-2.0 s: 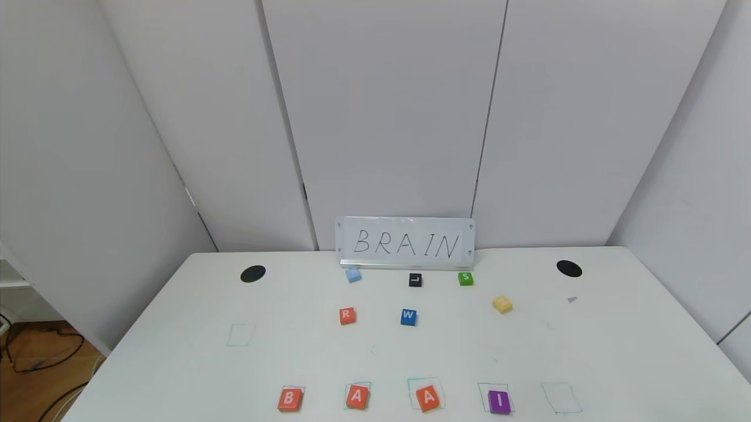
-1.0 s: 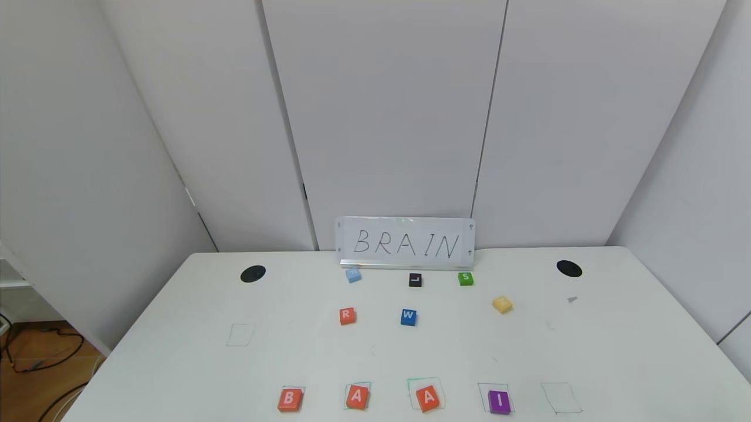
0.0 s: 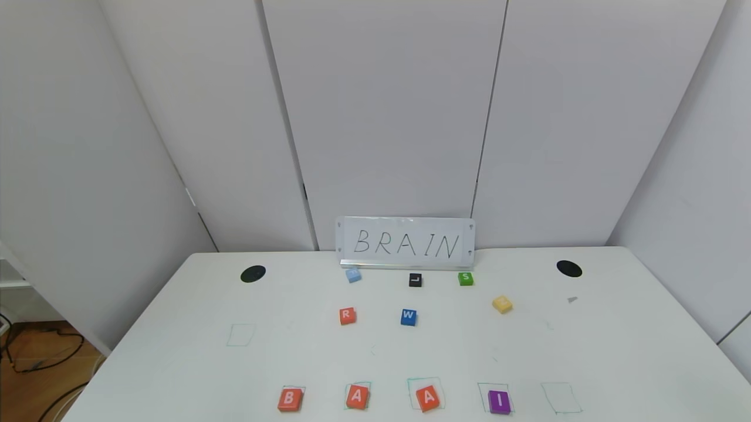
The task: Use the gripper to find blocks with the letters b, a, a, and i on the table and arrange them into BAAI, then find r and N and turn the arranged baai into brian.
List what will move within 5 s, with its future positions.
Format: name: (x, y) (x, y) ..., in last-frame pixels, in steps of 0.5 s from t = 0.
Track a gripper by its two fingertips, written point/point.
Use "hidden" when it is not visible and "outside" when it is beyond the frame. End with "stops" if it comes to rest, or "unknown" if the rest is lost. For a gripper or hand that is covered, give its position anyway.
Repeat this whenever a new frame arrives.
robot's left gripper: outside outside outside/(66, 198) (129, 218)/(204, 227) (187, 263)/(251, 272) (247, 314)/(312, 322) (291, 368)/(357, 376) (319, 389)/(379, 402) (323, 397)/(381, 412) stops
robot's right gripper: outside outside outside/(745, 168) (643, 213)/(715, 229) (596, 246)/(661, 268) (586, 252)/(650, 272) stops

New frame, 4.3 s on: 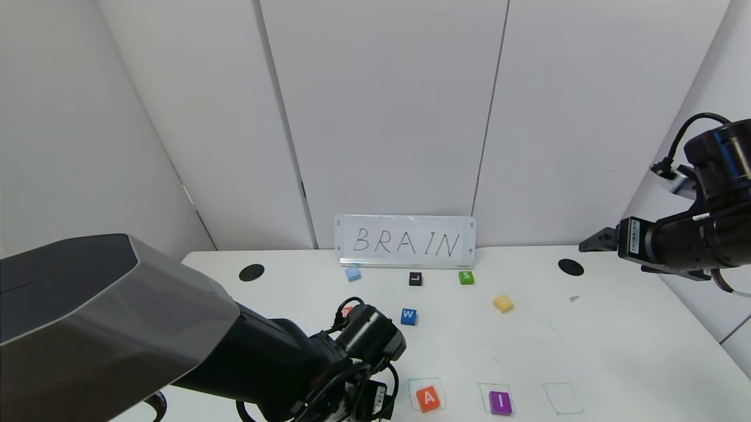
red A block: hidden hidden hidden hidden hidden hidden hidden (226, 302) (230, 313) (234, 323) (236, 330)
robot's left gripper: (328, 394)/(385, 409) (327, 395)/(383, 408) (333, 399)/(376, 409) (346, 403)/(361, 406) (344, 401)/(359, 405) (309, 350)/(324, 352) (231, 302)/(247, 303) (211, 310)/(226, 309) (221, 326)/(235, 326) (224, 334)/(237, 333) (224, 336)/(238, 335)

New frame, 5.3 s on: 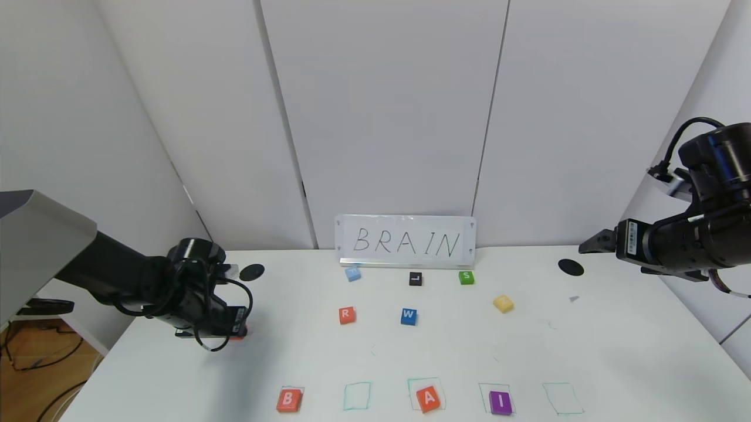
robot's left gripper: (226, 338)/(240, 337) (228, 340)/(241, 339) (217, 341)/(252, 340) (210, 330)/(254, 328) (217, 325)/(269, 320) (267, 312)/(321, 304) (307, 309)/(357, 303) (320, 313)/(367, 308) (319, 318)/(364, 312) (321, 319)/(361, 314) (335, 318)/(348, 316)

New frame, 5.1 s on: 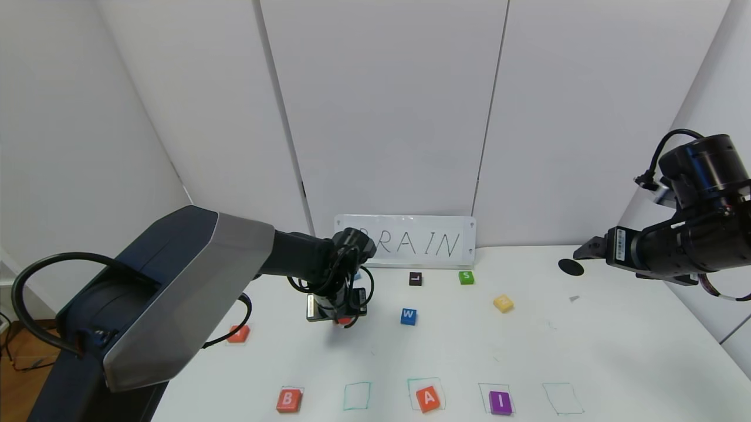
robot's left gripper: (335, 318)/(348, 317) (335, 318)/(348, 316) (330, 315)/(343, 313) (327, 317)/(341, 315) (323, 347)/(339, 346) (339, 382)/(355, 383) (342, 396)/(358, 397) (349, 395)/(364, 396) (348, 398)/(363, 400) (348, 399)/(363, 401) (340, 400)/(371, 403)

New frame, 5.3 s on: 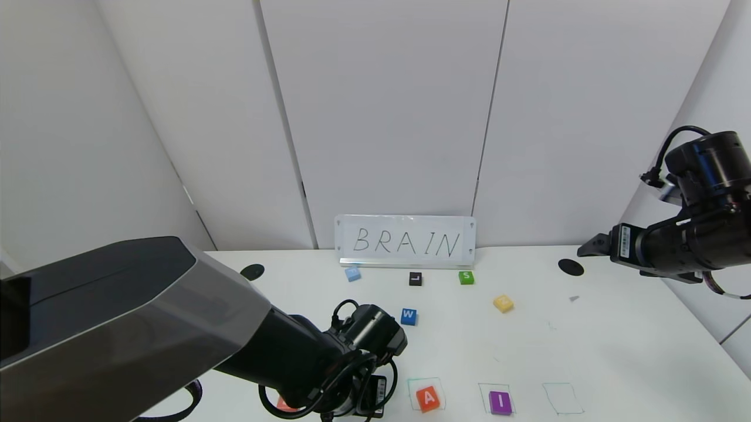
robot's left gripper: (336, 399)/(377, 403) (329, 388)/(380, 393) (298, 350)/(356, 354) (241, 307)/(305, 309) (200, 279)/(264, 284) (188, 276)/(253, 282) (190, 280)/(254, 289) (194, 284)/(258, 294) (199, 289)/(262, 299) (201, 291)/(263, 302) (203, 293)/(265, 305)
robot's right gripper: (585, 258)/(649, 277) (586, 257)/(650, 277) (586, 257)/(650, 276) (586, 257)/(651, 276) (583, 260)/(647, 278) (565, 258)/(628, 279) (537, 253)/(594, 283) (516, 263)/(564, 296) (504, 271)/(549, 303) (489, 281)/(530, 312) (489, 292)/(529, 322)

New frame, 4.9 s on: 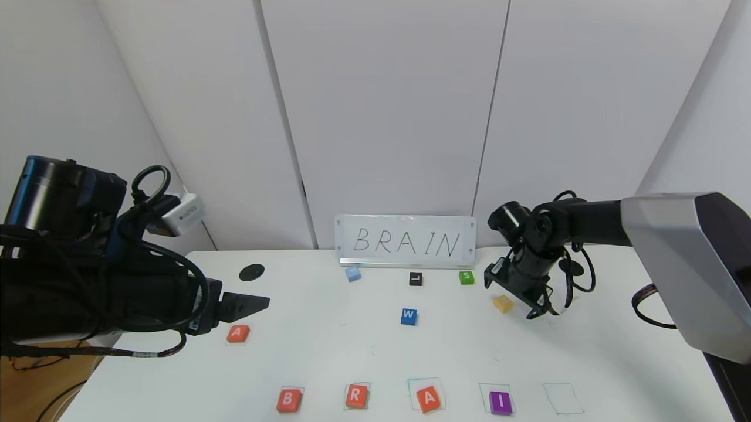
yellow N block: (503, 304) (503, 304) (503, 304) (503, 304) (504, 304) (508, 307) (516, 310) (519, 303) (539, 303) (559, 310) (563, 337)
robot's left gripper: (202, 293)/(265, 304) (204, 294)/(265, 306) (204, 294)/(266, 307) (204, 295)/(265, 309) (205, 296)/(266, 309) (205, 296)/(267, 310) (207, 297)/(268, 311) (208, 299)/(269, 313) (211, 300)/(271, 315) stops
robot's right gripper: (488, 291)/(529, 320) (494, 294)/(535, 323) (496, 299)/(538, 328) (496, 301)/(538, 330) (495, 301)/(537, 331) (504, 308)/(527, 324) (509, 311)/(521, 320) (513, 305)/(526, 313) (534, 300)/(550, 307) (552, 313)/(570, 320) (555, 343)/(574, 347)

